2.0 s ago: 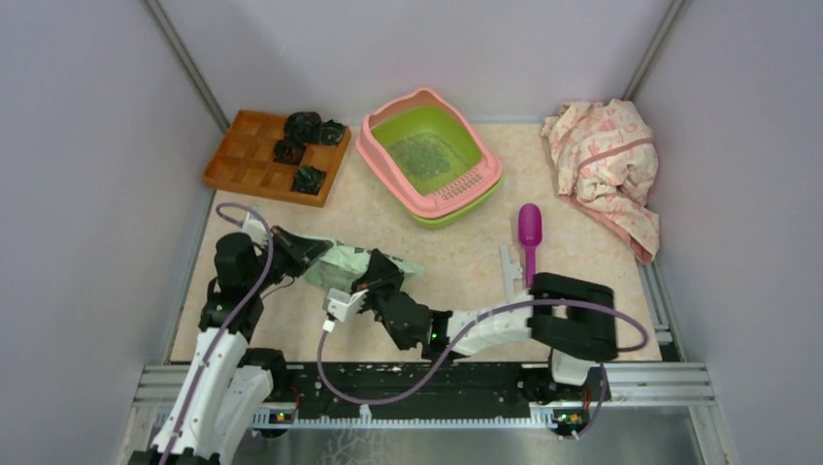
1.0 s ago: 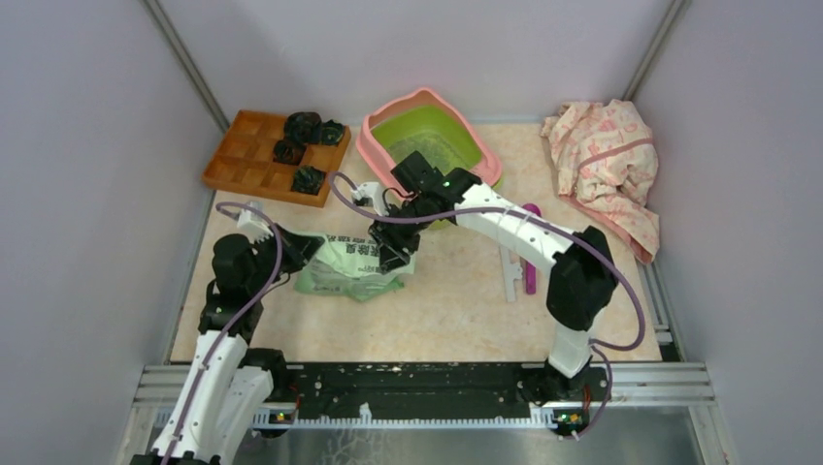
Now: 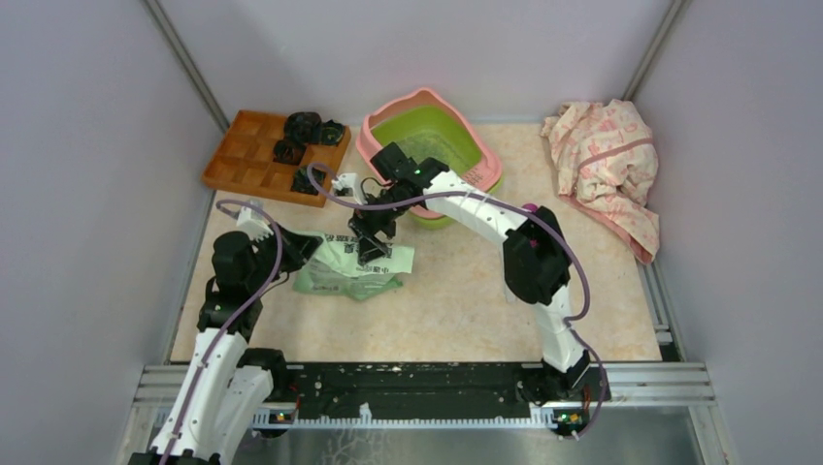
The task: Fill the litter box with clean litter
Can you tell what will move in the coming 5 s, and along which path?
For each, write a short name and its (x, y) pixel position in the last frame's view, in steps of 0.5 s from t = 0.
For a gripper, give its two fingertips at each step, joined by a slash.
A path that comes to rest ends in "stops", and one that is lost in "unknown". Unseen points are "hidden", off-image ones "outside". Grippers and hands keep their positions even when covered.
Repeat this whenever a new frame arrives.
light green litter bag: (354, 267) (349, 267) (351, 268) (370, 270) (380, 273) (381, 272) (380, 272) (378, 272) stops
robot's left gripper: (319, 237)/(319, 237) (319, 236)/(319, 236) (283, 217)/(306, 202) (316, 226)/(331, 210) (325, 236)/(341, 211) (318, 257)/(333, 231) (334, 262)/(344, 235) (346, 250)/(347, 245) (343, 243)/(343, 243) (331, 226)/(331, 224) (291, 198)/(298, 184)
robot's right gripper: (359, 263)/(363, 240) (352, 265)/(353, 251) (357, 256)/(357, 255) (384, 263)/(384, 263) (387, 261)/(387, 261) (388, 259)/(388, 259) (388, 261)/(388, 260) (388, 262)/(388, 262) (389, 263)/(389, 263) (392, 267)/(392, 267) (398, 273)/(398, 273)

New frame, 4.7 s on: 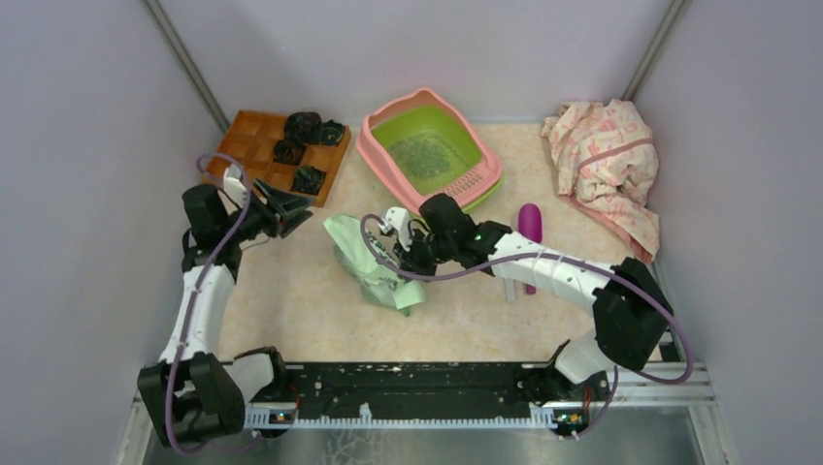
light green litter bag: (377, 266) (377, 267) (378, 269) (380, 271) (380, 272) (380, 272) (378, 271) (372, 268) (366, 266) (360, 265) (355, 263)
robot's left gripper: (311, 211)/(314, 199) (303, 220)/(309, 200) (334, 239)/(344, 218) (353, 245)/(366, 226) (358, 249)/(372, 234) (357, 254)/(375, 236) (366, 249)/(366, 249) (357, 244)/(357, 244) (346, 239)/(346, 239) stops
robot's right gripper: (399, 275)/(399, 275) (393, 274)/(393, 274) (390, 275)/(390, 275) (389, 272)/(389, 272) (389, 271)/(389, 270) (388, 269)/(388, 269) (390, 266)/(390, 266) (385, 266)/(386, 264) (380, 286)/(387, 269) (389, 266)/(389, 266) (390, 270)/(391, 267)

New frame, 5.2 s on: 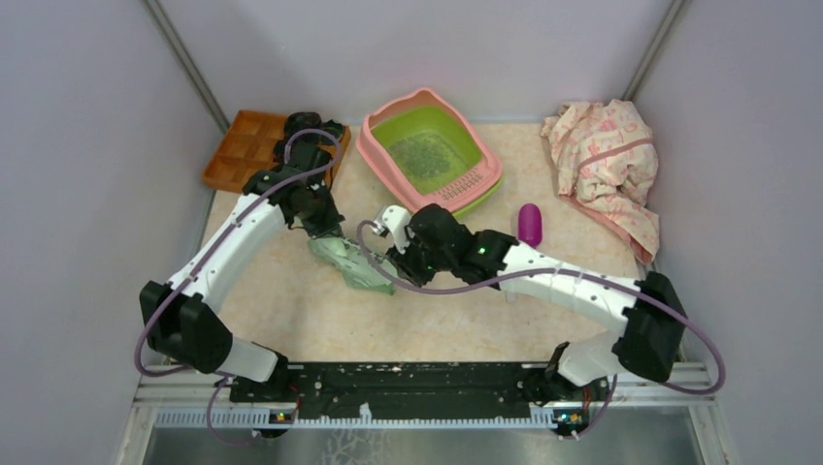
white bag clip: (509, 272) (509, 272) (509, 272) (508, 271) (498, 267) (496, 266) (496, 266) (494, 265) (491, 262) (487, 251) (448, 224)
robot's right gripper: (400, 272)/(406, 262) (478, 260)/(498, 258) (507, 273)/(524, 277) (511, 269)/(522, 272) (511, 268)/(512, 268) (514, 252)/(514, 252) (500, 258)/(515, 260) (501, 266)/(512, 270) (497, 264)/(503, 266) (496, 254)/(496, 255) (446, 219)/(446, 219)

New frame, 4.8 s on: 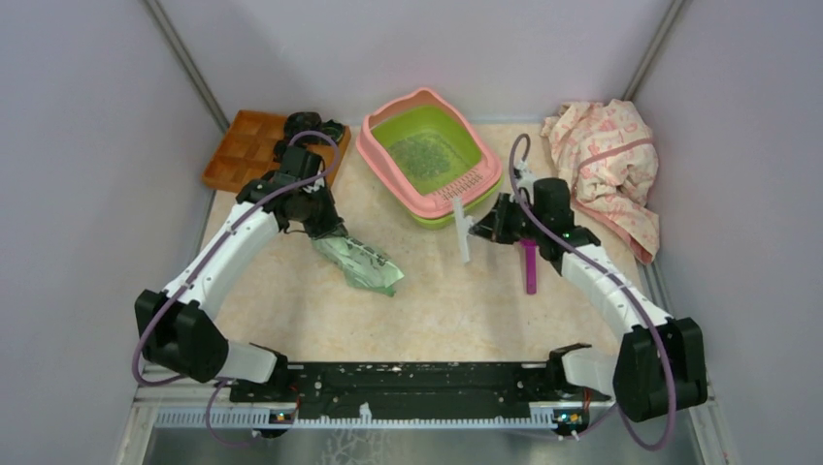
white bag clip: (463, 229) (418, 215) (399, 228) (386, 235) (379, 234) (373, 235) (369, 238) (367, 240) (369, 239) stops
robot's left gripper: (347, 232)/(347, 232) (349, 232)/(349, 232) (354, 225)/(355, 225) (356, 227)/(362, 224) (355, 223)/(364, 218) (355, 216)/(363, 212) (357, 213)/(365, 208) (361, 209)/(364, 206) (363, 208)/(365, 207) (366, 205)/(367, 204) (370, 202)/(371, 201)
robot's right gripper: (471, 230)/(471, 230) (429, 215)/(429, 215) (404, 233)/(404, 233) (396, 235)/(396, 235) (388, 230)/(388, 231) (382, 228)/(382, 228) (379, 233)/(379, 233) stops

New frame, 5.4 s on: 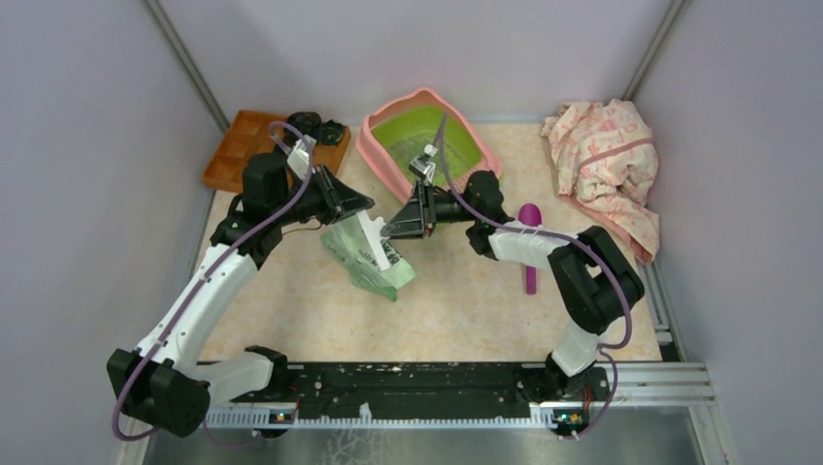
robot's left gripper: (372, 203)/(373, 202) (374, 204)/(375, 203) (374, 205)/(377, 203) (368, 201)/(378, 194) (368, 201)/(378, 194) (378, 197)/(379, 196) (380, 201)/(381, 200) (376, 204)/(383, 199) (369, 189)/(378, 183) (361, 192)/(373, 186) (368, 201)/(375, 197)
robot's right gripper: (380, 232)/(380, 235) (380, 231)/(380, 234) (380, 232)/(379, 234) (380, 234)/(381, 235) (380, 221)/(380, 222) (379, 220)/(379, 222) (377, 222)/(375, 225) (376, 224)/(375, 226) (376, 225)/(376, 227) (378, 221)/(378, 223) (377, 215)/(376, 217)

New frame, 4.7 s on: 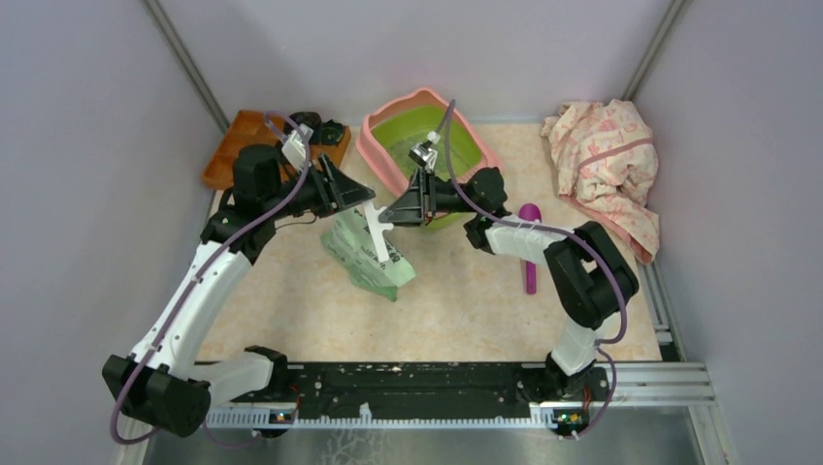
white bag clip: (375, 226) (375, 224) (375, 225) (376, 227) (379, 227) (379, 225) (376, 224) (374, 223) (376, 216) (396, 199) (423, 199)
robot's left gripper: (363, 198)/(374, 193) (373, 197)/(374, 197) (374, 203)/(376, 202) (375, 204)/(376, 203) (371, 207)/(379, 202) (376, 205)/(379, 203) (379, 202)/(379, 202) (378, 202)/(378, 202) (365, 196)/(374, 190) (352, 189)/(363, 183) (347, 206)/(358, 201)
robot's right gripper: (378, 218)/(377, 220) (377, 216)/(376, 219) (379, 222)/(378, 227) (380, 226)/(379, 229) (385, 225)/(385, 228) (384, 224)/(384, 226) (379, 221)/(378, 227) (375, 226)/(375, 228) (379, 221)/(378, 223) (398, 198)/(398, 199) (430, 204)/(432, 203)

